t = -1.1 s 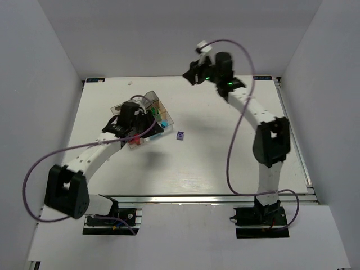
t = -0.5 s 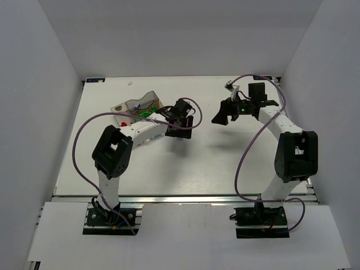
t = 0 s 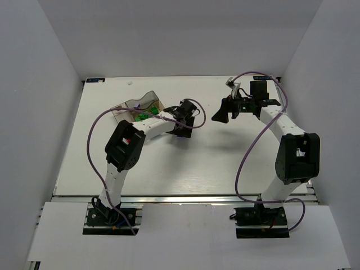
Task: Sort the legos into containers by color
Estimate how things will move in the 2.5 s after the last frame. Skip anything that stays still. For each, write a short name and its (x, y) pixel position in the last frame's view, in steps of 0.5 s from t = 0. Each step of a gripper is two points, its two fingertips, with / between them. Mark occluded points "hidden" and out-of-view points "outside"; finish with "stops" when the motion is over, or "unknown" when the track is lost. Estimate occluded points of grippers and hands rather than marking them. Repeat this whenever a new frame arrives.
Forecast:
purple lego brick: (180, 136) (180, 136) hidden (143, 92) (144, 105) hidden
robot's left gripper: (173, 133)/(185, 136) (178, 133)/(184, 134) (158, 92)/(165, 91) (140, 99)/(146, 98) (135, 104)/(148, 100) (138, 100)/(154, 97)
robot's right gripper: (212, 118)/(219, 111) (212, 118)/(220, 111) (215, 120)/(215, 120) (212, 126)/(213, 125) (211, 129)/(215, 124) (213, 114)/(226, 108)

